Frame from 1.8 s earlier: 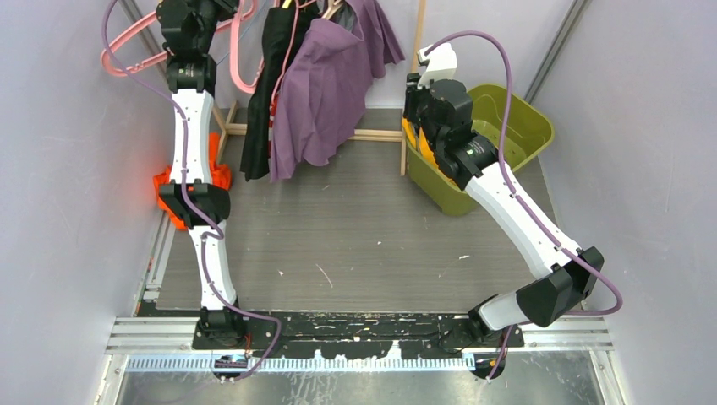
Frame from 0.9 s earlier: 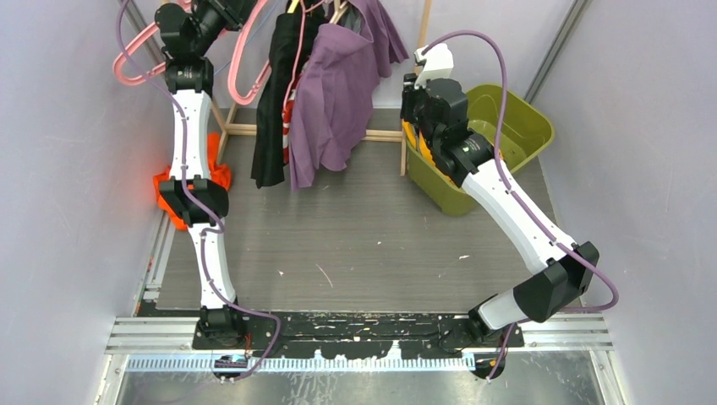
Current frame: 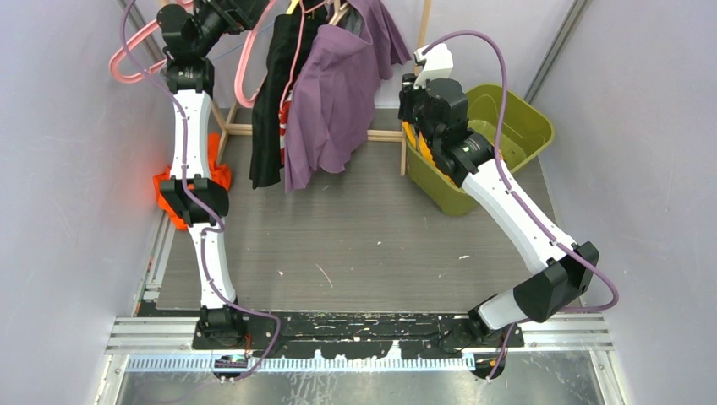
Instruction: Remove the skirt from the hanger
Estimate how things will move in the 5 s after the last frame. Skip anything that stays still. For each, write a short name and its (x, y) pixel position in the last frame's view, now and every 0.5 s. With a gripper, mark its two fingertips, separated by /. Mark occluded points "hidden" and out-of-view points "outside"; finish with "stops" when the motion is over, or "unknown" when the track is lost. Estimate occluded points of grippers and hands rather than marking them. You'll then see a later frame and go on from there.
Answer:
purple pleated skirt: (338, 85) (335, 86) (333, 85) (334, 85) (333, 85) (332, 85) (337, 83) (339, 82) (337, 82) (330, 88) (317, 98)
beige wooden hanger: (342, 22) (338, 23) (337, 23) (337, 23) (337, 23) (337, 23) (339, 21) (338, 20) (336, 21) (331, 23) (322, 26)
pink plastic hanger: (260, 44) (240, 41) (235, 41) stops
blue wire hanger: (222, 36) (215, 39) (215, 42) (210, 36) (206, 37) (203, 39) (206, 42) (208, 43) (207, 43) (204, 42) (201, 40)
black garment: (283, 91) (275, 88) (271, 86) (273, 87) (273, 87) (272, 87) (274, 87) (274, 87) (272, 86) stops
robot's left gripper: (250, 3)/outside (236, 3)/outside (219, 2)/(243, 1) (225, 54)/(255, 60) (265, 67)/(294, 76) (308, 31)/(335, 41) (329, 19)/(355, 28) (325, 19)/(355, 30) (326, 26)/(329, 28) (323, 24)/(326, 25) (306, 1)/(308, 2)
robot's right gripper: (402, 93)/(414, 92) (398, 94)/(411, 93) (395, 96)/(408, 94) (376, 82)/(390, 81) (348, 57)/(361, 56) (356, 72)/(369, 70) (362, 73)/(375, 71) (373, 82)/(388, 79) (381, 89)/(396, 86) (381, 92)/(397, 89) (380, 96)/(396, 93)

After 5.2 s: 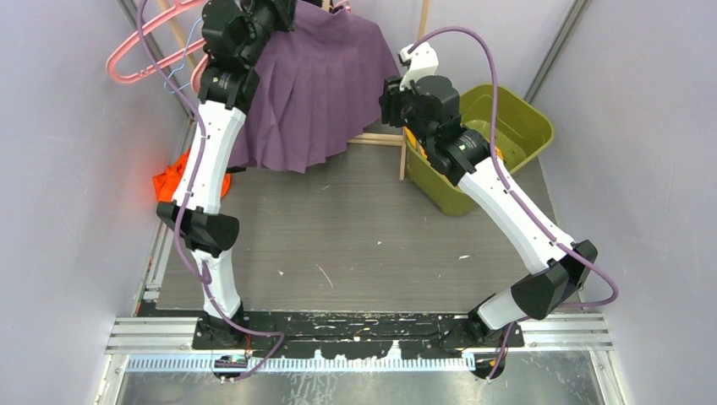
purple pleated skirt: (309, 92) (326, 88) (340, 85) (342, 80) (347, 75) (361, 66) (366, 63) (362, 66) (358, 70) (336, 83) (328, 90)
beige wooden hanger: (316, 16) (331, 18) (345, 20) (346, 18) (347, 15) (348, 14) (346, 16) (343, 16) (338, 17) (324, 14) (326, 19)
robot's left gripper: outside outside/(332, 4) outside/(342, 14) (319, 12)/(348, 29) (324, 25)/(340, 34) (334, 35)/(337, 37) (335, 39)/(337, 41) (328, 19)/(330, 20) (329, 28)/(331, 28) (318, 13)/(320, 13) outside
robot's right gripper: (381, 99)/(396, 96) (382, 100)/(401, 96) (382, 100)/(402, 96) (384, 101)/(403, 97) (388, 99)/(407, 95) (391, 105)/(410, 101) (391, 107)/(410, 104) (391, 109)/(410, 106) (392, 109)/(410, 106) (388, 111)/(407, 108) (387, 112)/(406, 110)

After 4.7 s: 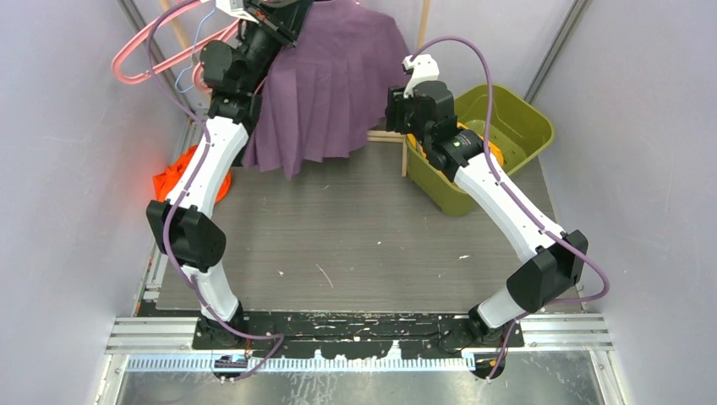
purple pleated skirt: (324, 90) (331, 90) (335, 86) (339, 83) (339, 82) (339, 80) (338, 77) (341, 80) (325, 88) (316, 101) (325, 106)
beige wooden hanger: (317, 12) (332, 23) (334, 25) (335, 25) (338, 22) (339, 20) (340, 17) (342, 21) (322, 25) (314, 42) (316, 46)
pink plastic hanger: (233, 38) (232, 37) (231, 37) (231, 37) (230, 37) (230, 37) (229, 35) (233, 37) (218, 33) (216, 46) (222, 49)
blue wire hanger: (211, 40) (205, 42) (204, 41) (204, 39) (203, 37) (202, 36) (207, 36) (209, 39) (193, 38) (195, 46) (192, 46)
black garment: (266, 82) (267, 83) (261, 83) (256, 84) (257, 84) (259, 84) (257, 81) (261, 85) (250, 83) (251, 93) (253, 95)
red and white floral garment: (288, 85) (288, 86) (287, 86) (286, 85) (288, 85) (289, 85) (287, 82) (291, 85) (278, 87) (276, 97) (278, 99)
wooden clothes rack: (309, 76) (309, 76) (309, 76) (309, 76) (309, 76) (309, 76) (312, 74) (312, 79) (298, 88) (293, 96) (293, 98)
robot's left gripper: outside (304, 2)/(320, 7) (295, 10)/(320, 23) (274, 23)/(303, 41) (281, 42)/(309, 57) (285, 55)/(312, 69) (289, 64)/(316, 77) (287, 69)/(314, 83) (292, 69)/(318, 84) (298, 74)/(323, 88) (302, 76)/(328, 90)
robot's right gripper: (388, 111)/(406, 109) (387, 113)/(406, 110) (387, 109)/(415, 105) (419, 81)/(445, 83) (406, 85)/(429, 86) (408, 85)/(425, 87) (410, 88)/(416, 88) (409, 95)/(415, 95) (397, 113)/(403, 113) (399, 150)/(399, 150) (415, 166)/(420, 165)

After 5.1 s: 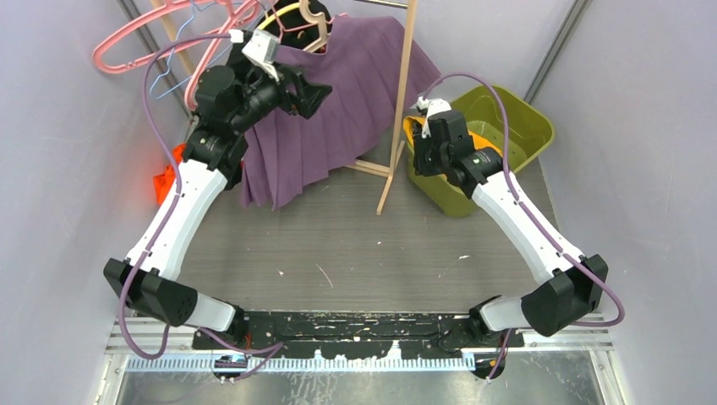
purple pleated skirt: (327, 106) (315, 98) (323, 95) (332, 91) (339, 92) (328, 100) (323, 103) (333, 94) (343, 85) (350, 79) (348, 81)
beige wooden hanger: (316, 46) (312, 43) (315, 40) (317, 37) (315, 38) (312, 42) (312, 43) (318, 37) (325, 31) (325, 27) (319, 32)
pink plastic hanger: (223, 49) (213, 48) (217, 49) (220, 49) (222, 49) (214, 44) (210, 42) (214, 44) (219, 46) stops
robot's left gripper: (304, 71)/(330, 86) (283, 6)/(318, 27) (307, 29)/(336, 47) (315, 43)/(327, 51) (309, 38)/(321, 45) (291, 3)/(291, 3) outside/(311, 9) (308, 26)/(326, 39) (313, 35)/(331, 46) (331, 33)/(332, 34) (324, 41)/(325, 42)
robot's right gripper: (415, 163)/(423, 162) (419, 147)/(428, 146) (425, 143)/(436, 141) (428, 140)/(439, 139) (427, 142)/(439, 141) (425, 144)/(437, 143) stops

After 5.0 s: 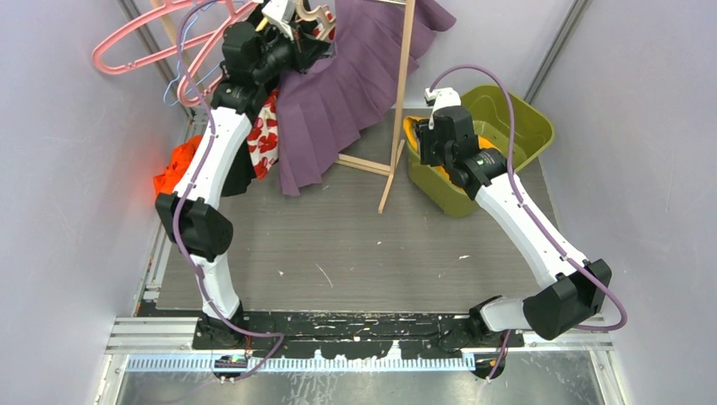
purple pleated skirt: (348, 81) (341, 76) (342, 70) (319, 141) (295, 200) (284, 204) (289, 210) (288, 207) (287, 204) (284, 205) (280, 207)
beige wooden hanger: (319, 32) (306, 23) (300, 19) (292, 89) (278, 143) (282, 147) (293, 146) (297, 142) (295, 141) (292, 139) (289, 144)
black garment: (253, 96) (248, 93) (254, 89) (252, 87) (257, 80) stops
red and white floral garment: (285, 101) (279, 101) (287, 95) (295, 91) (304, 82) stops
robot's left gripper: (324, 42)/(325, 42) (309, 30)/(310, 31) (313, 18)/(313, 18) (298, 102)/(299, 102) (275, 164)/(276, 165) (281, 161)/(283, 162) (296, 160)/(297, 161) (297, 150)/(298, 151) (297, 149)/(298, 150) (291, 148)/(292, 149) (281, 158)/(282, 159)
robot's right gripper: (424, 149)/(435, 147) (422, 151)/(433, 149) (419, 153)/(430, 151) (417, 148)/(429, 146) (409, 142)/(426, 137) (349, 138)/(366, 130) (316, 134)/(333, 125) (311, 141)/(329, 132) (308, 141)/(326, 133) (317, 136)/(317, 136) (321, 127)/(321, 127)

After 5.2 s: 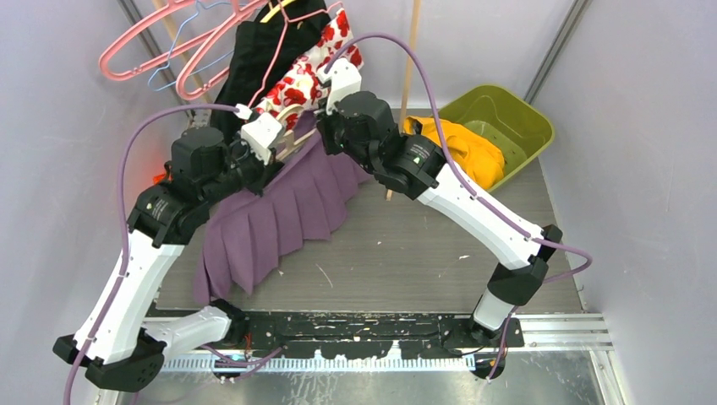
purple pleated skirt: (278, 208) (267, 206) (273, 206) (301, 182) (326, 199) (392, 174) (457, 138) (496, 126) (510, 134) (487, 152) (484, 157)
beige wooden hanger: (288, 148) (271, 149) (264, 152) (295, 98) (295, 55) (280, 91) (262, 124) (271, 131) (278, 133) (284, 124) (296, 101)
robot's left gripper: (279, 162)/(280, 163) (258, 169)/(259, 170) (233, 200)/(235, 201) (276, 122)/(278, 123) (296, 52)/(298, 53) (261, 118)/(262, 120) (249, 148)/(250, 149) (257, 145)/(259, 146) (265, 146)/(266, 148) (268, 146)/(270, 147) (285, 109)/(286, 110)
robot's right gripper: (324, 121)/(324, 121) (328, 114)/(328, 114) (346, 104)/(346, 104) (393, 98)/(393, 98) (375, 119)/(375, 119) (432, 28)/(432, 28) outside outside (524, 2)/(524, 2) (484, 78)/(484, 78) (457, 115)/(480, 126)

